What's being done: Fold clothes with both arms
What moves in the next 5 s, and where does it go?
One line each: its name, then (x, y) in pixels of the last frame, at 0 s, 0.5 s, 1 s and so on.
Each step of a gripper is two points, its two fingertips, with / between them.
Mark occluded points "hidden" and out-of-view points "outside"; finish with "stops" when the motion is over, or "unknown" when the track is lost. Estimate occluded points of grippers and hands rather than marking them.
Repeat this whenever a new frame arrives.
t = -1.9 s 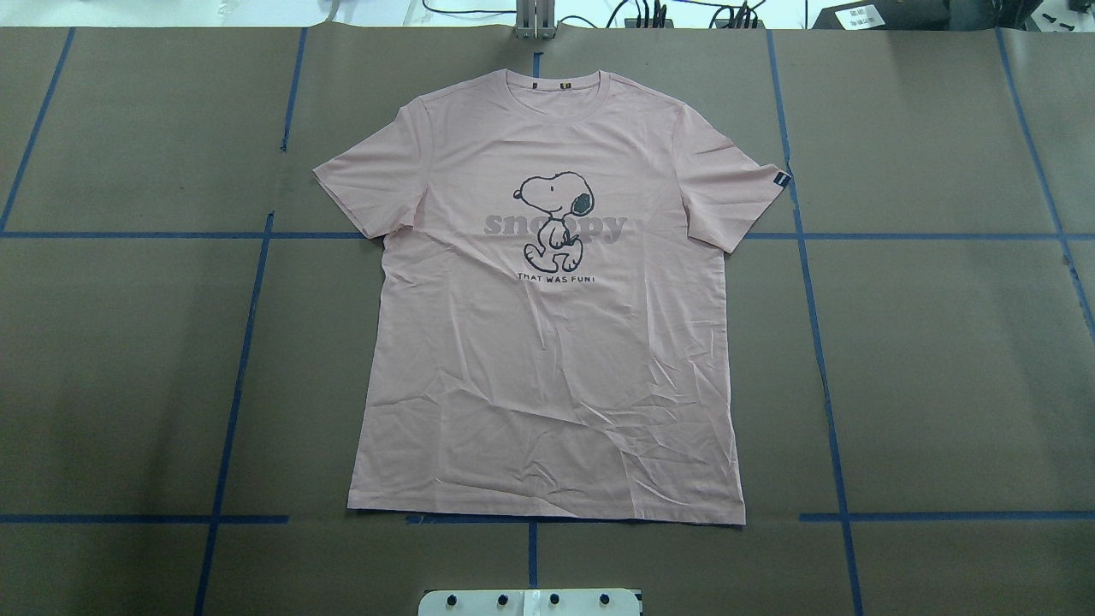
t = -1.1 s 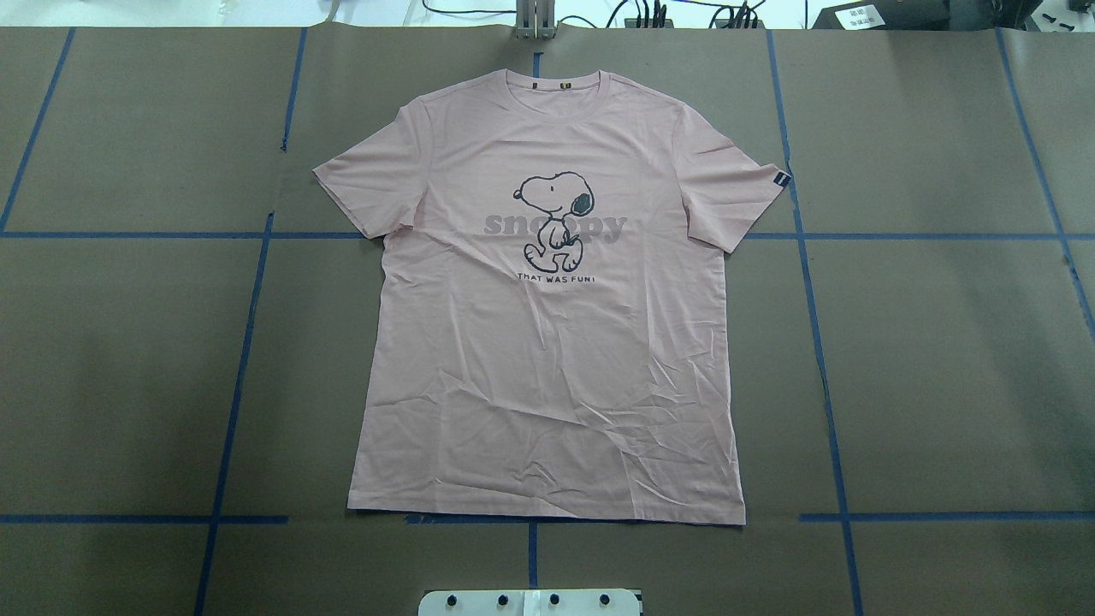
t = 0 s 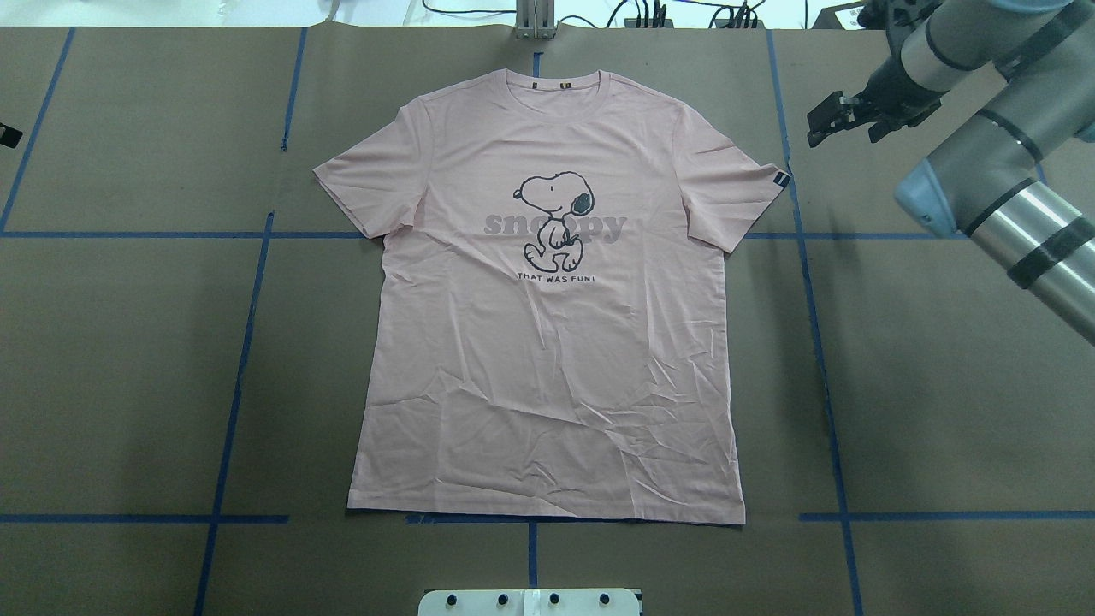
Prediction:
robot's left gripper: outside/(16, 141) outside/(29, 141) outside/(30, 141) outside/(29, 142) outside/(29, 143) outside/(28, 142) outside/(27, 143) outside/(27, 143) outside/(32, 139) (100, 119)/(157, 130) (253, 156)/(312, 153)
robot's right gripper: (812, 143)/(868, 138) (766, 160)/(817, 152) (751, 171)/(800, 162) (753, 179)/(802, 170) (763, 180)/(787, 176) (758, 166)/(759, 166) (702, 151)/(703, 151) (615, 150)/(615, 150) (583, 158)/(610, 155) (574, 162)/(633, 161) (643, 171)/(708, 174)

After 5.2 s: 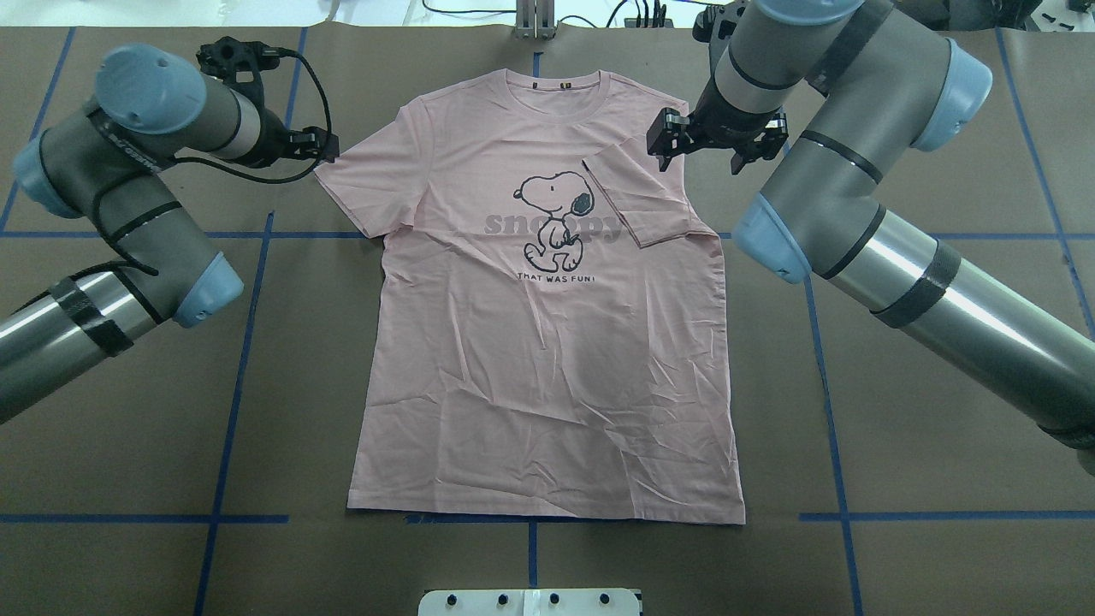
robot's left gripper: (273, 160)/(331, 157) (295, 170)/(348, 169) (304, 176)/(349, 176) (328, 174)/(338, 174) (355, 158)/(356, 158) (438, 141)/(438, 141) (482, 164)/(487, 162) (475, 170)/(519, 155) (438, 206)/(498, 188) (362, 239)/(432, 228) (337, 251)/(409, 242)
robot's right gripper: (663, 167)/(729, 170) (682, 165)/(747, 167) (682, 165)/(747, 167) (682, 166)/(747, 168) (686, 169)/(751, 171) (693, 174)/(758, 175) (699, 179)/(762, 181) (695, 178)/(757, 179) (681, 196)/(745, 205) (699, 297)/(765, 313) (703, 378)/(768, 395)

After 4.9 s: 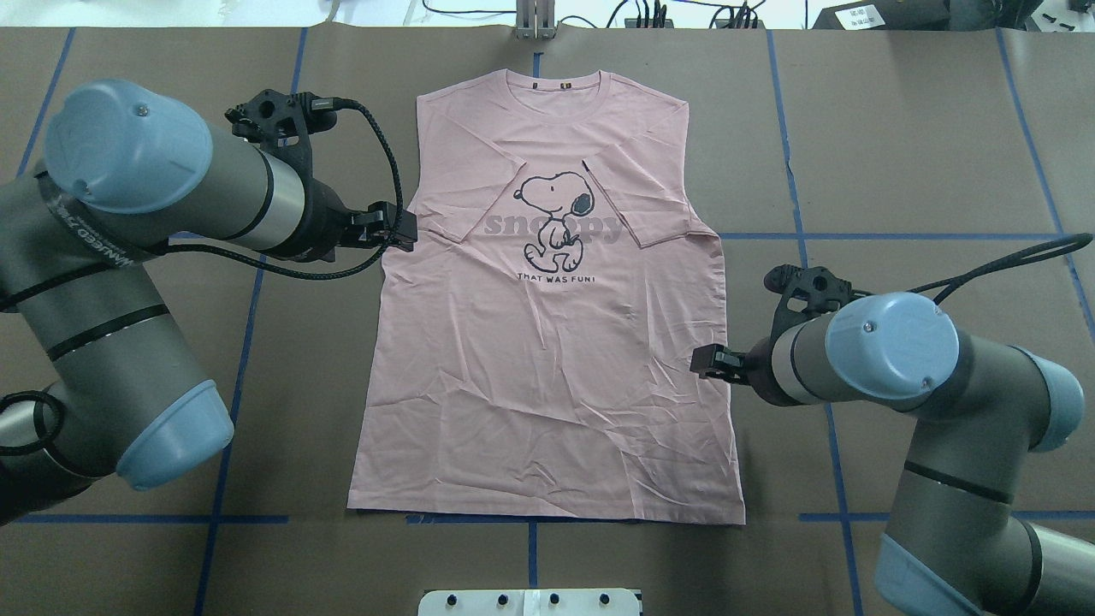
robot's left gripper: (338, 251)/(409, 242) (342, 249)/(414, 240) (346, 248)/(418, 239) (346, 248)/(419, 239) (347, 248)/(419, 239) (345, 248)/(418, 240) (345, 249)/(417, 240) (333, 288)/(405, 276) (332, 409)/(400, 387) (333, 484)/(399, 457) (332, 508)/(397, 480)
robot's right gripper: (705, 368)/(770, 386) (680, 450)/(746, 465) (679, 484)/(745, 499) (698, 493)/(763, 508) (704, 500)/(760, 513) (716, 506)/(744, 512) (727, 511)/(728, 511) (718, 494)/(719, 495) (722, 461)/(723, 461) (720, 454)/(721, 455) (718, 452)/(719, 452)

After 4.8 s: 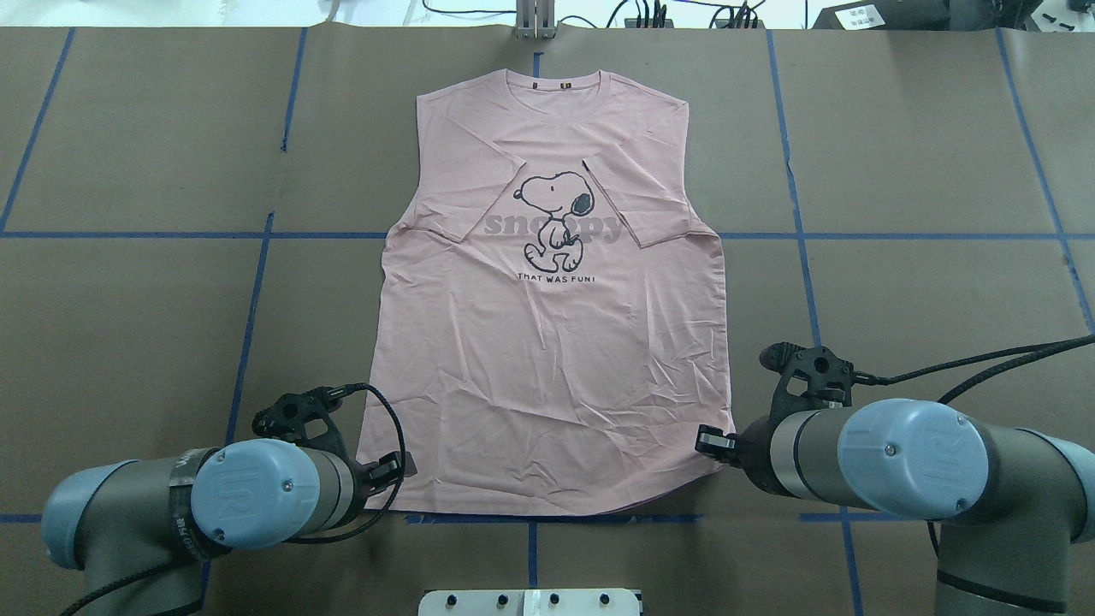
pink Snoopy T-shirt: (547, 298) (547, 298) (547, 298) (547, 298) (547, 298) (547, 301) (547, 356) (545, 360) (540, 341) (537, 322) (536, 301)
robot's left gripper: (333, 501)/(399, 472) (332, 510)/(396, 482) (335, 509)/(392, 484) (345, 506)/(387, 487) (369, 498)/(370, 497) (370, 495)/(371, 494) (348, 539)/(349, 538) outside (322, 556)/(324, 555) (310, 395)/(311, 395) (340, 279)/(341, 279)
robot's right gripper: (718, 452)/(720, 453) (718, 451)/(720, 451) (719, 450)/(720, 450) (720, 449)/(721, 449) (720, 449)/(721, 449) (722, 451)/(723, 451) (756, 499)/(757, 500) (792, 596)/(793, 597) (764, 512)/(766, 512) (742, 347)/(743, 347) (705, 227)/(707, 227)

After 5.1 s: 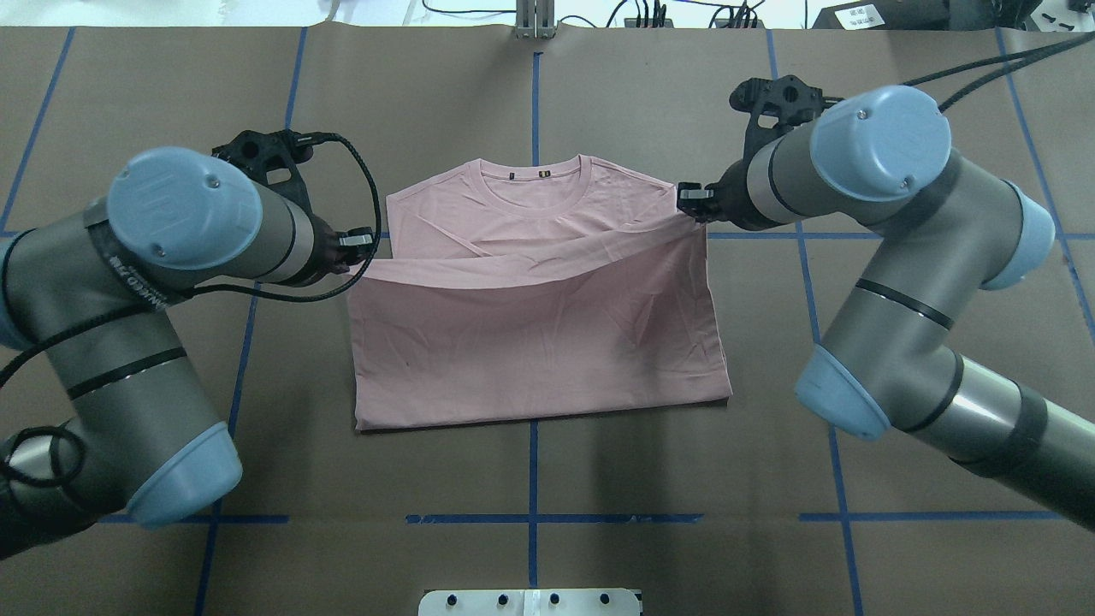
pink Snoopy T-shirt: (536, 298) (536, 283) (536, 270) stops
robot's left gripper: (342, 264)/(343, 263) (340, 202)/(341, 202) (348, 195)/(349, 195) (360, 187)/(362, 187) (349, 189)/(380, 180) (337, 189)/(397, 171) (350, 190)/(412, 167) (361, 205)/(422, 180) stops
robot's right gripper: (700, 215)/(702, 216) (692, 158)/(693, 158) (686, 141)/(687, 142) (674, 135)/(675, 135) (675, 141)/(691, 143) (657, 156)/(716, 163) (683, 248)/(746, 261) (693, 326)/(755, 335) (683, 347)/(745, 353) (682, 347)/(743, 353) (682, 343)/(737, 348)

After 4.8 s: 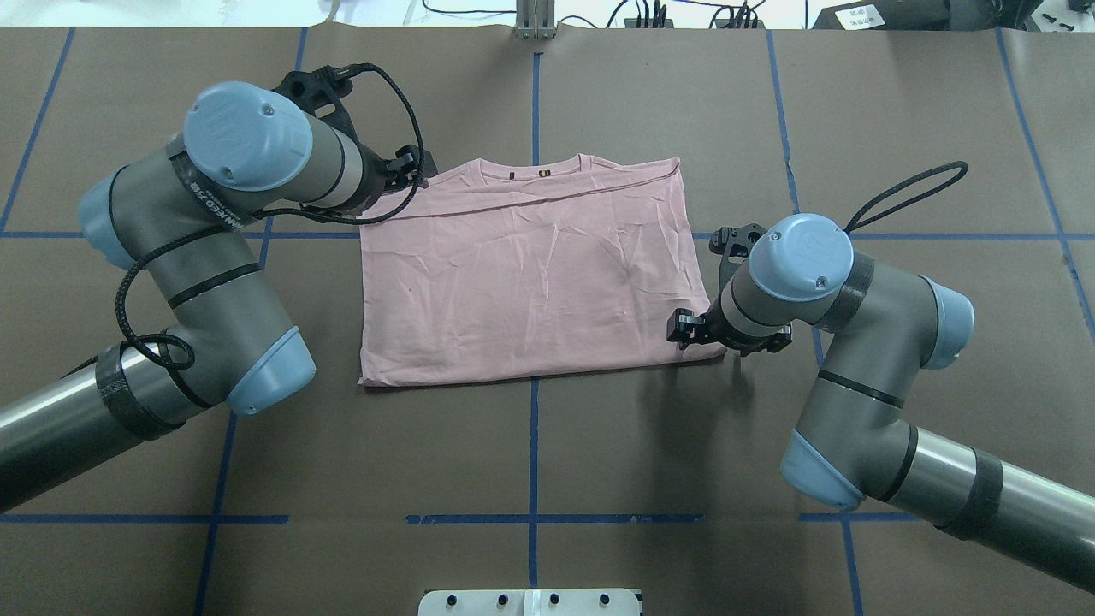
pink Snoopy T-shirt: (536, 274) (535, 274) (536, 275) (564, 297) (624, 372) (638, 407) stops
robot's left gripper: (362, 206)/(423, 181) (361, 206)/(422, 181) (363, 204)/(424, 179) (364, 203)/(425, 177) (363, 203)/(425, 177) (372, 216)/(435, 190) (404, 333)/(464, 298) (407, 417)/(461, 379) (407, 438)/(455, 404) (412, 431)/(448, 406) (428, 416)/(429, 416)
robot's right gripper: (682, 344)/(741, 350) (697, 345)/(715, 347) (707, 343)/(709, 343) (744, 386)/(745, 386) (776, 531)/(778, 531) (744, 591)/(785, 594) (702, 466)/(774, 482) (697, 364)/(768, 389) (699, 354)/(770, 380) stops

